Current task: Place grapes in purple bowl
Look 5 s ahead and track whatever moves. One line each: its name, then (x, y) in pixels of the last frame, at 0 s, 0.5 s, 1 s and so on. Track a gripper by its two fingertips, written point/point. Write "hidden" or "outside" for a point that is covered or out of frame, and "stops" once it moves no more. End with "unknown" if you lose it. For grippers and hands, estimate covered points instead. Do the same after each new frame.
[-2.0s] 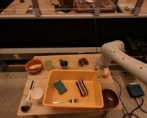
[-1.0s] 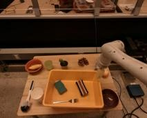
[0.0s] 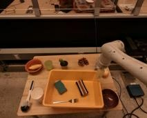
robot's right gripper: (98, 76)/(96, 62) (98, 76)/(96, 62) (98, 76)/(96, 62) (98, 76)/(96, 62) (98, 76)/(96, 62) (98, 76)/(96, 62) (97, 73)/(95, 58) (92, 58)/(91, 44) (91, 55)/(91, 41) (90, 58)/(89, 45) (89, 62)/(88, 49)

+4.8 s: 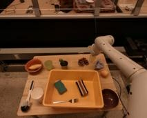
bunch of dark red grapes: (83, 62) (83, 62) (83, 62) (82, 62) (82, 63) (84, 60) (87, 55) (91, 50) (109, 49) (112, 51) (112, 60)
robot's right gripper: (90, 61)/(88, 48) (88, 63)/(87, 51) (86, 66)/(85, 54) (84, 67)/(83, 56) (83, 66)/(82, 60) (83, 63)/(83, 62) (86, 57)/(86, 56) (96, 49)/(95, 48) (114, 49)/(114, 48) (116, 50)/(116, 50) (116, 55)/(116, 54)

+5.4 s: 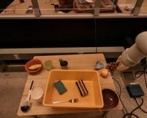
bunch of dark red grapes: (112, 67) (110, 73) (109, 80) (109, 84) (109, 87) (109, 90) (108, 91) (108, 92) (108, 95) (109, 99) (109, 99)
robot's right gripper: (117, 67)/(117, 66) (114, 78)/(114, 77) (113, 79)/(113, 78) (114, 85)/(114, 84) (115, 87)/(115, 86) (115, 89)/(115, 88) (114, 90)/(114, 88) (113, 96)/(112, 84) stops

